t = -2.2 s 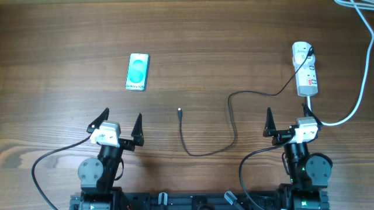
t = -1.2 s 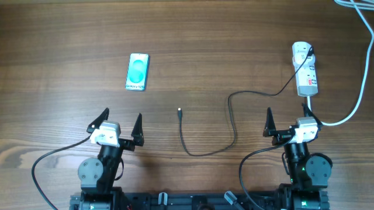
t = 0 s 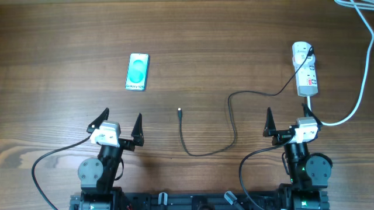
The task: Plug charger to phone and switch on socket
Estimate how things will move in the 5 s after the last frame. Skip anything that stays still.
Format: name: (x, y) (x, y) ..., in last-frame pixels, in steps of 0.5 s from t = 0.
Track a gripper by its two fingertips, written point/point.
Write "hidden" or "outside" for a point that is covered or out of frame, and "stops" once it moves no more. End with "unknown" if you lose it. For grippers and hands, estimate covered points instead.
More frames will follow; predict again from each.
robot's left gripper: (108, 109)/(139, 114) (108, 109)/(139, 114) (108, 109)/(139, 114) (108, 109)/(139, 114) (108, 109)/(139, 114) (121, 107)/(148, 117) (110, 103)/(138, 107) (117, 62)/(145, 53) (113, 56)/(140, 46) (122, 72)/(147, 64) (127, 73)/(151, 67)

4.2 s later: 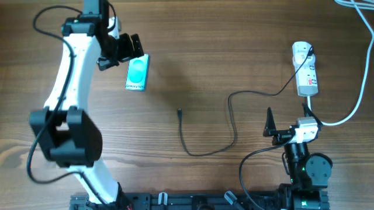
blue Galaxy S25 phone: (137, 72) (137, 72) (138, 72) (139, 73) (140, 73) (140, 73) (142, 76) (146, 80) (149, 84) (152, 84) (154, 84)
robot's left gripper: (117, 64)/(143, 55) (125, 75)/(149, 68) (129, 75)/(152, 69) (131, 78)/(153, 73) (132, 78)/(156, 75) (131, 76)/(155, 73) (133, 79)/(151, 75) (136, 89)/(161, 85) (140, 90)/(165, 86) (140, 90)/(163, 84) (147, 99)/(172, 95)

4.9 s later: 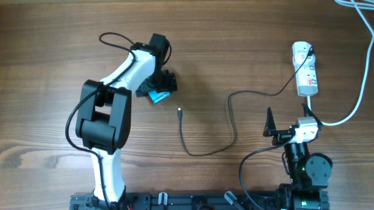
blue Galaxy S25 phone: (154, 84) (153, 84) (153, 84) (159, 87) (171, 93) stops
robot's left gripper: (147, 96)/(171, 93) (147, 98)/(172, 93) (143, 90)/(165, 81) (151, 92)/(168, 87) (161, 96)/(185, 95) (161, 95)/(185, 93) (161, 94)/(183, 91) (161, 94)/(186, 90) (162, 93)/(182, 90) stops

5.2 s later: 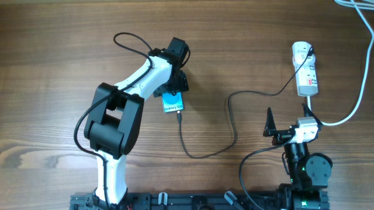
blue Galaxy S25 phone: (171, 93) (165, 96) (171, 95) (177, 94) (181, 94) stops
robot's left gripper: (162, 93)/(181, 90) (156, 96)/(173, 91) (160, 99)/(175, 92) (175, 97)/(187, 88) stops
robot's right gripper: (270, 108)/(303, 105) (270, 108)/(303, 105) (270, 108)/(303, 105) (270, 108)/(303, 105) (270, 108)/(303, 105) (270, 108)/(303, 105) (270, 108)/(303, 105) (268, 107)/(295, 105) (268, 101)/(297, 94) (252, 72)/(270, 74) (198, 92)/(210, 90)

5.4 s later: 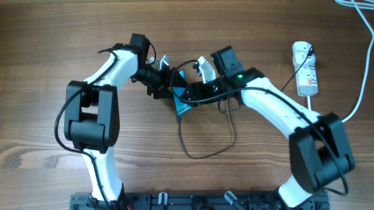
blue Galaxy S25 phone: (181, 93) (181, 93) (181, 93) (180, 93) (178, 95) (176, 87) (173, 76) (164, 66) (161, 63) (160, 62) (171, 80)
robot's left gripper: (175, 94)/(187, 86) (175, 94)/(187, 86) (175, 94)/(187, 86) (175, 94)/(186, 86) (172, 96)/(189, 84) (179, 92)/(189, 81) (181, 75)/(182, 71) (171, 64)/(171, 64) (168, 61)/(169, 62) (168, 60)/(168, 60) (170, 74)/(170, 74)
robot's right gripper: (180, 100)/(195, 97) (182, 102)/(192, 102) (178, 100)/(183, 101) (178, 102)/(181, 103) (179, 104)/(179, 104) (175, 100)/(175, 100) (173, 88)/(173, 88) (166, 78)/(166, 78) (165, 77)/(165, 77) (166, 77)/(166, 75) (188, 58)/(189, 58)

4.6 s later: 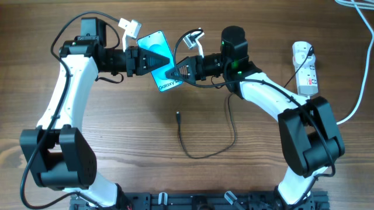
blue Galaxy S25 phone: (160, 61) (174, 85) (187, 105) (194, 112) (196, 108) (196, 104) (194, 102) (192, 100) (191, 99) (195, 103) (198, 106)
robot's left gripper: (167, 60)/(167, 60) (173, 81)/(173, 81) (193, 106)/(193, 106) (199, 113)/(200, 113) (203, 109)/(203, 109) (199, 102)/(200, 102) (196, 99)/(196, 99) (194, 98)/(194, 97) (194, 98)/(194, 98) (199, 103)/(199, 102) (202, 106)/(202, 106)
robot's right gripper: (167, 75)/(168, 73) (195, 53)/(197, 55) (222, 69)/(236, 82) (231, 73)/(250, 85) (231, 73)/(250, 84) (231, 71)/(250, 82) (231, 66)/(250, 77) stops

